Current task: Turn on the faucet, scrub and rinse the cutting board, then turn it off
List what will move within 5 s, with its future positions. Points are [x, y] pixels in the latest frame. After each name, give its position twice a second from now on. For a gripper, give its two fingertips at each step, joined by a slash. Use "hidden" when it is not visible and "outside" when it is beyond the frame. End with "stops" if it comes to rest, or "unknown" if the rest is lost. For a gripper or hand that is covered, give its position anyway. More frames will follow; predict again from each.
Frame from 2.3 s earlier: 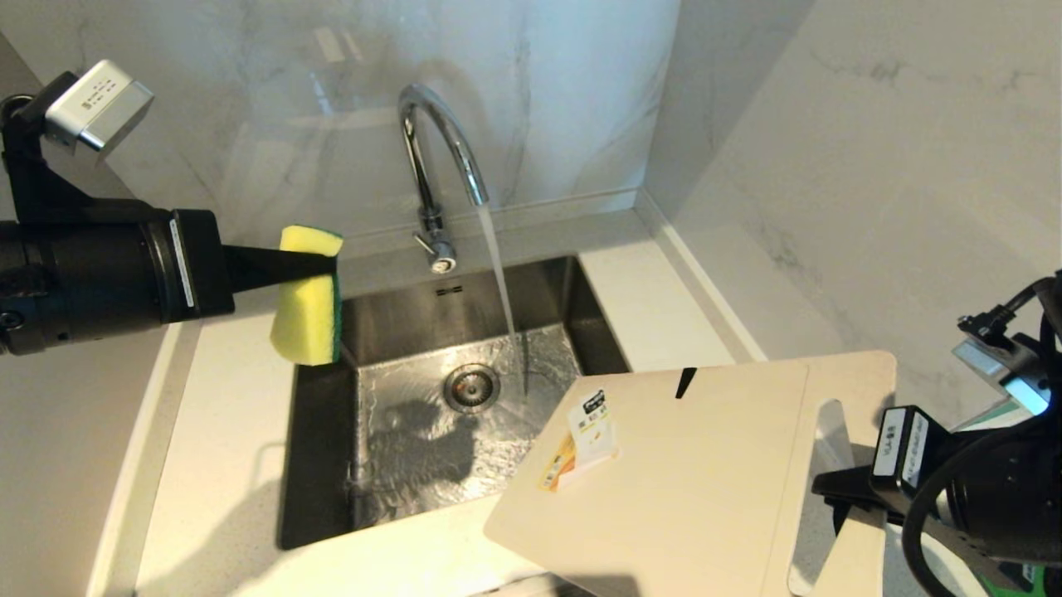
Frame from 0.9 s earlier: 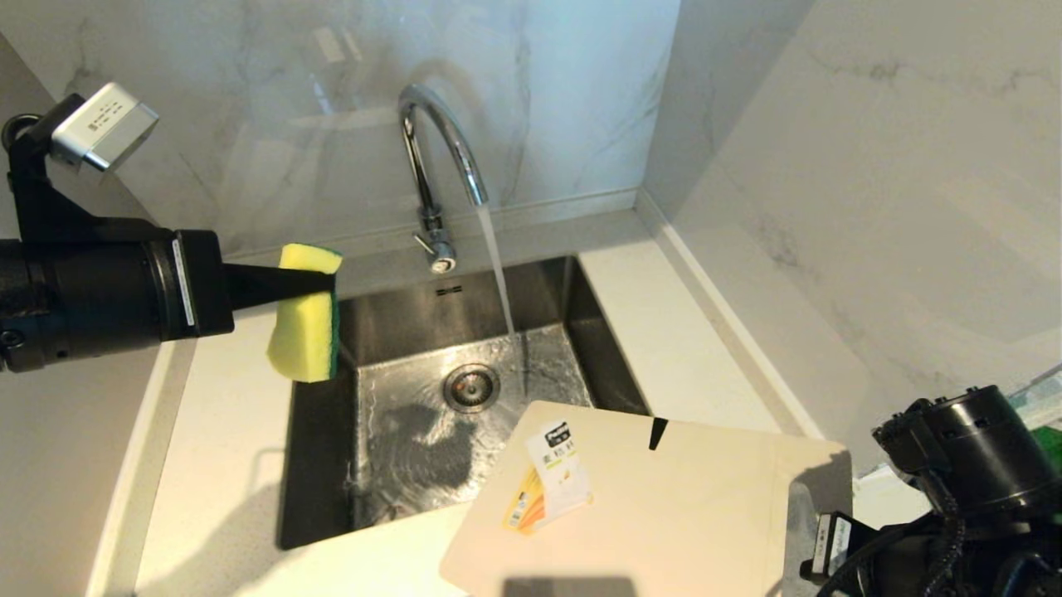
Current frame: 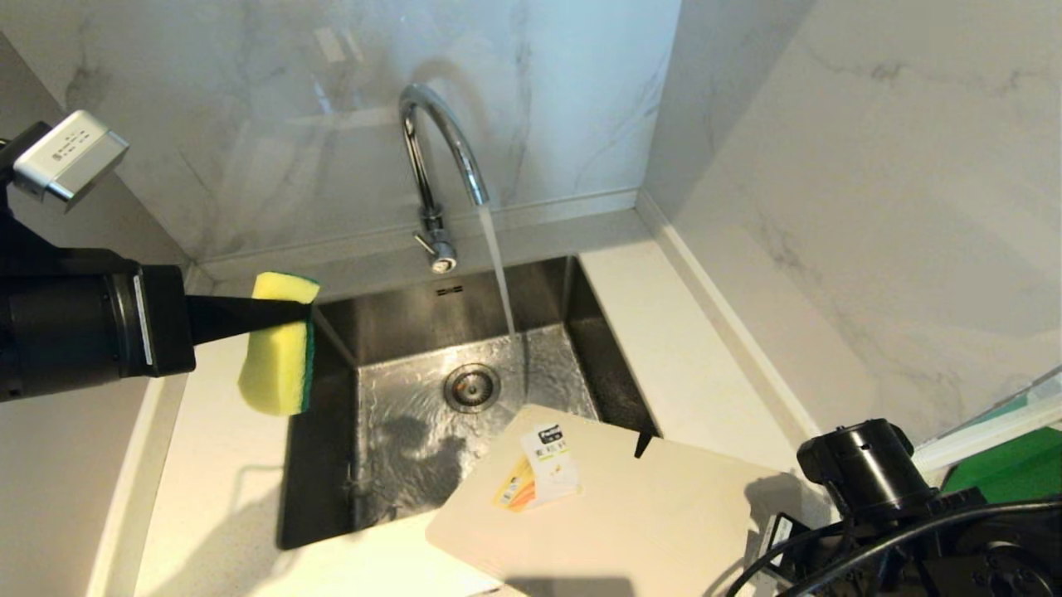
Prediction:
yellow and green sponge: [279, 343] [276, 346] [272, 346] [270, 335] [267, 318] [264, 307] [256, 305] [238, 307] [208, 323] [185, 316] [180, 310]
robot's left gripper: [314, 321]/[315, 321] [310, 325]/[312, 325] [308, 323]/[310, 323] [305, 313]/[307, 313] [303, 302]/[305, 302] [299, 284]/[300, 284] [292, 284]/[293, 284] [277, 283]/[279, 283] [248, 299]/[250, 298] [227, 286]/[228, 286] [223, 282]/[224, 282]
robot's right gripper: [773, 568]/[786, 576] [743, 544]/[799, 577] [735, 503]/[812, 546] [786, 457]/[854, 483] [938, 434]/[942, 435] outside outside outside outside outside outside

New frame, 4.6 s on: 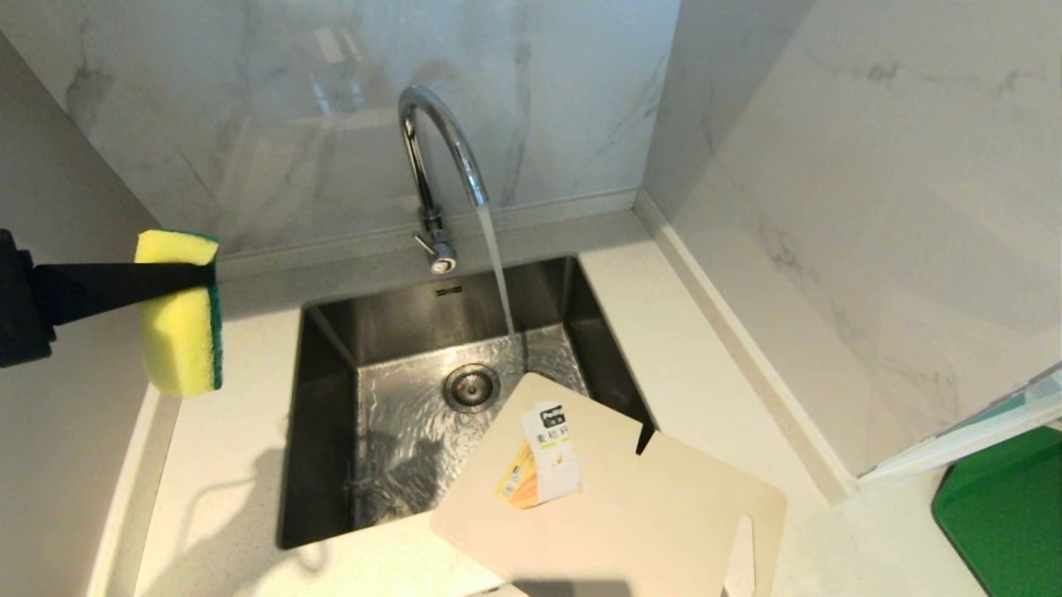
yellow and green sponge: [181, 313] [179, 309] [182, 316] [220, 362] [251, 421] [234, 448] [208, 464] [191, 459] [184, 446] [186, 443] [198, 444]
robot's left gripper: [224, 286]/[226, 285] [223, 281]/[225, 280] [224, 284]/[226, 284] [256, 332]/[259, 332] [284, 412]/[287, 413] [268, 429]/[270, 429] [234, 454]/[236, 454] [215, 451]/[217, 450] [206, 442]/[208, 441] [188, 442]/[217, 435] [180, 435]/[238, 421]

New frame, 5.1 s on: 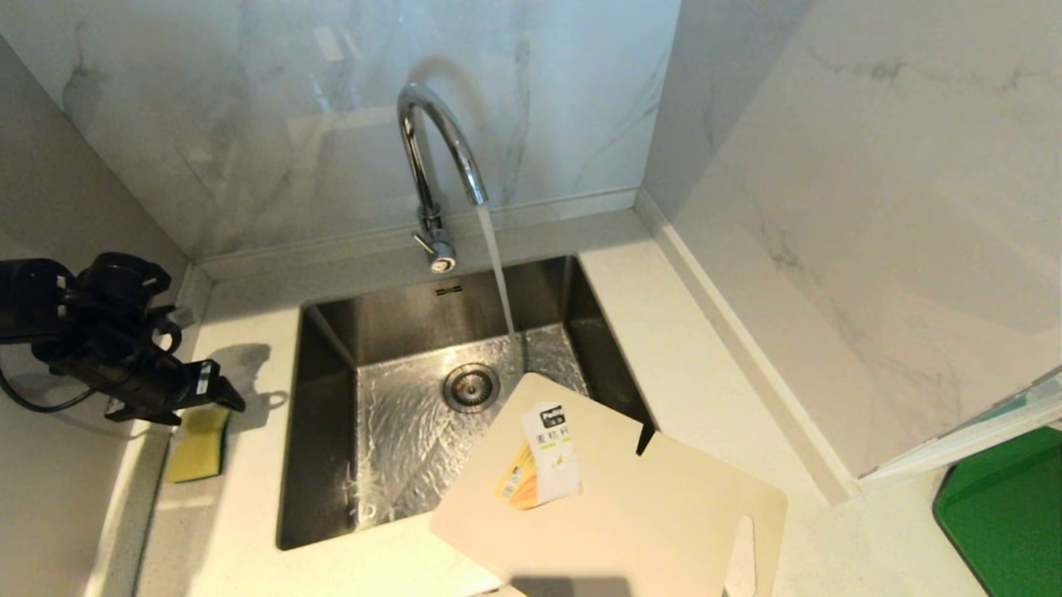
robot's left gripper: [183, 429]/[242, 416] [221, 380]/[272, 381] [265, 330]/[266, 330] [300, 324]/[301, 325] [371, 308]/[372, 309] [402, 300]/[403, 300] [406, 290]/[407, 291] [407, 293]/[408, 293] [416, 277]/[417, 277] [416, 271]/[417, 271] [417, 261]/[418, 261]

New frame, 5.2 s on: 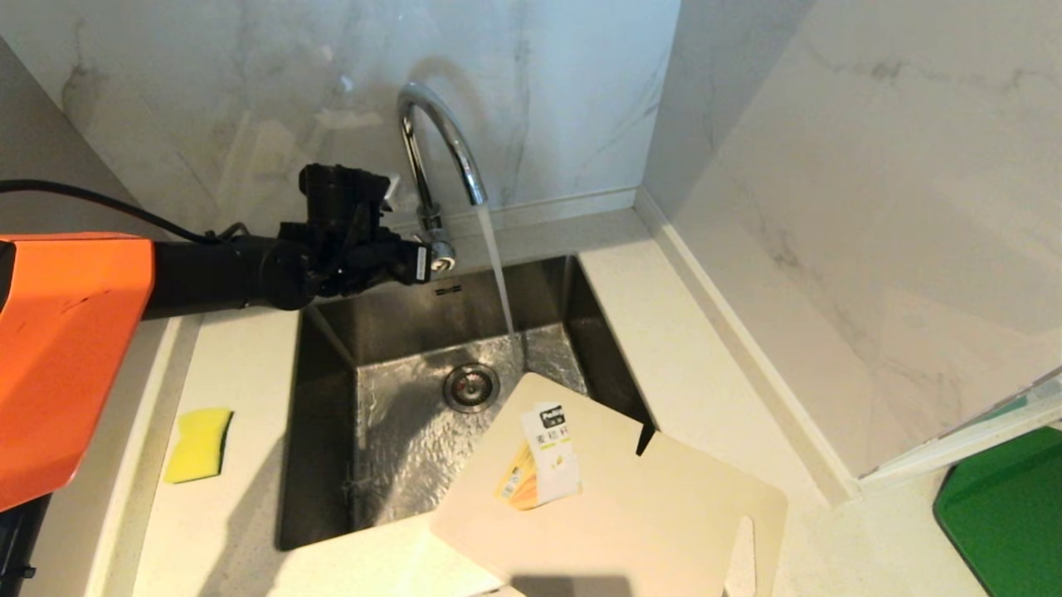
robot's left gripper: [415, 263]/[416, 263] [416, 256]/[417, 256] [414, 252]/[415, 252] [409, 239]/[410, 239] [404, 243]/[405, 243] [382, 260]/[384, 260] [345, 258]/[347, 258] [317, 262]/[318, 262] [262, 283]/[263, 283] [161, 334]/[162, 334] [61, 404]/[63, 404]

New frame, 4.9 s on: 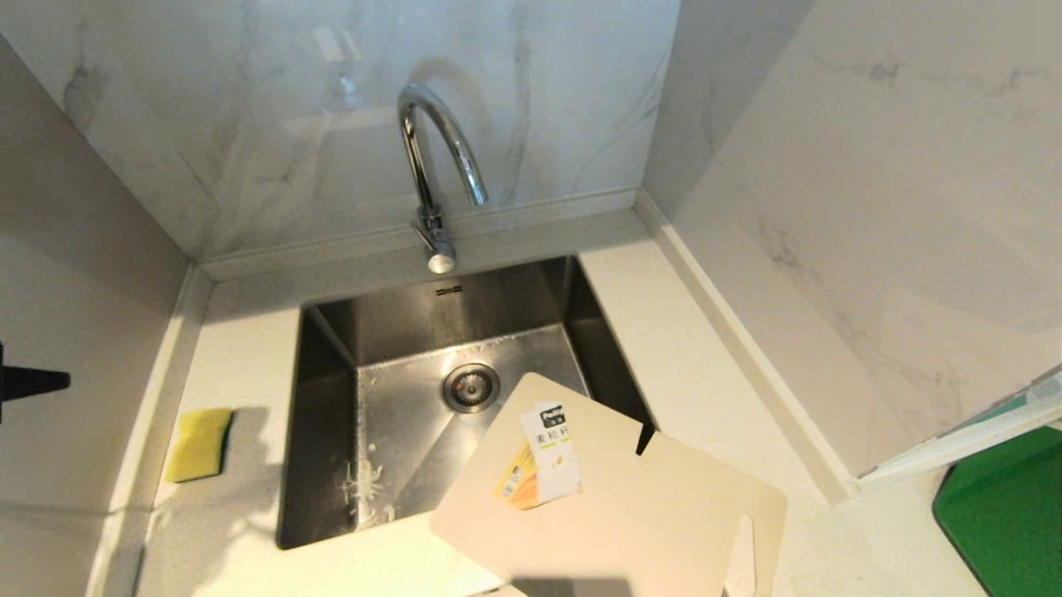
robot's left gripper: [75, 384]/[77, 384] [55, 437]/[57, 437] [55, 520]/[57, 520] [39, 590]/[41, 590] outside outside outside outside outside outside outside

